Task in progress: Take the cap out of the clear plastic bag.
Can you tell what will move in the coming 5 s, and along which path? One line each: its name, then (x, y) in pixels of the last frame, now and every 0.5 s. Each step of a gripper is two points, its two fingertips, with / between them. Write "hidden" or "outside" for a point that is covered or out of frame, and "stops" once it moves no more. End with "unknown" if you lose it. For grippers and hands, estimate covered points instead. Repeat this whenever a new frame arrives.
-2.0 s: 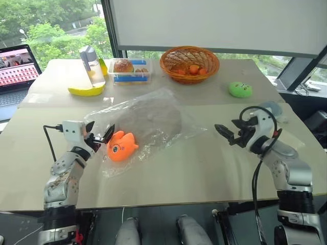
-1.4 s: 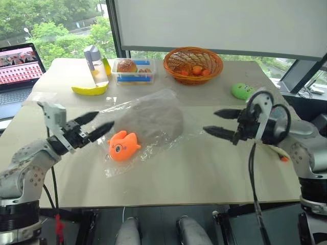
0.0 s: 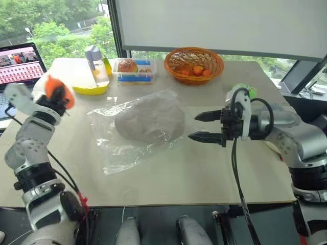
orange fish toy: (59, 93) (12, 144) (11, 149) (10, 151) stops
clear plastic bag: (142, 130) (142, 130) (142, 130) (142, 130) (142, 130) (142, 129) (142, 123) (151, 124) (190, 121) (195, 123) (199, 125)
beige cap: (148, 120) (148, 120) (148, 120) (148, 120) (148, 120) (148, 120) (148, 120) (156, 121) (194, 120) (199, 118) (203, 118)
left gripper: (57, 87)/(64, 86) (8, 138)/(27, 141) (34, 126)/(52, 134) (69, 111)/(87, 119) (107, 117)/(120, 132) (112, 124)/(123, 139) (108, 129)/(121, 144) (118, 127)/(128, 144) (133, 129)/(142, 146) (136, 130)/(143, 147) (137, 132)/(144, 149)
right gripper: (194, 118)/(188, 136) (182, 117)/(177, 135) (186, 118)/(181, 137) (191, 120)/(186, 138) (183, 118)/(179, 138) (156, 116)/(152, 133) (151, 131)/(148, 143) (169, 124)/(167, 129) (204, 129)/(204, 135) (195, 129)/(191, 142) (179, 131)/(171, 150)

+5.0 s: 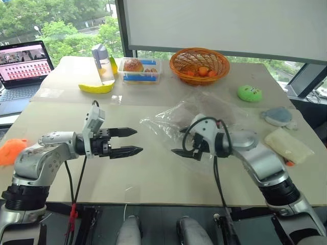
left gripper: (137, 132)/(144, 149) (137, 131)/(143, 148) (137, 129)/(143, 146) (136, 129)/(144, 145) (138, 128)/(145, 144) (139, 127)/(146, 142) (140, 127)/(147, 143) (139, 129)/(145, 143) (149, 132)/(152, 139) (155, 128)/(159, 130) (163, 134)/(167, 136)
right gripper: (179, 131)/(171, 150) (183, 136)/(175, 151) (187, 141)/(180, 153) (191, 144)/(185, 150) (190, 143)/(182, 152) (189, 143)/(180, 155) (187, 140)/(177, 154) (184, 129)/(172, 147) (189, 120)/(175, 137) stops

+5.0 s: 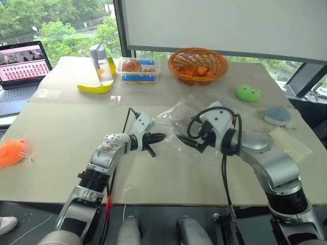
clear plastic bag: (199, 125) (199, 125) (199, 125) (199, 125) (199, 125) (199, 125) (201, 125) (205, 125) (208, 125) (202, 125) (199, 122)
left gripper: (163, 134)/(167, 136) (151, 137)/(154, 138) (158, 133)/(161, 135) (164, 141)/(166, 143) (166, 135)/(169, 137) (159, 137)/(162, 138) (161, 132)/(164, 134) (175, 129)/(178, 131) (178, 128)/(180, 130) (174, 129)/(177, 130) (173, 126)/(177, 127)
right gripper: (191, 118)/(176, 135) (191, 118)/(176, 135) (191, 118)/(176, 135) (190, 118)/(176, 135) (190, 118)/(175, 135) (191, 118)/(176, 135) (191, 119)/(176, 136) (194, 124)/(179, 138) (193, 133)/(182, 143) (186, 120)/(182, 124) (186, 110)/(183, 112)

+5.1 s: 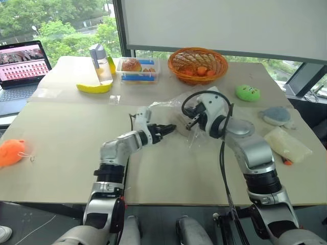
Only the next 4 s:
clear plastic bag: (198, 121) (198, 122) (197, 121) (194, 121) (191, 116) (195, 120) (198, 124) (201, 125) (204, 126)
beige cap: (201, 118) (202, 118) (200, 119) (193, 121) (161, 112) (121, 44) (114, 29) (130, 73) (143, 109)
left gripper: (173, 125)/(177, 126) (177, 115)/(180, 117) (177, 120)/(180, 122) (169, 127)/(173, 128) (132, 107)/(135, 108) outside outside outside (99, 136)/(117, 131)
right gripper: (186, 108)/(183, 110) (180, 111)/(178, 113) (182, 111)/(179, 113) (182, 110)/(180, 112) (179, 109)/(177, 111) (180, 112)/(178, 114) (181, 117)/(177, 120) (180, 121)/(173, 125) (177, 128)/(166, 135)

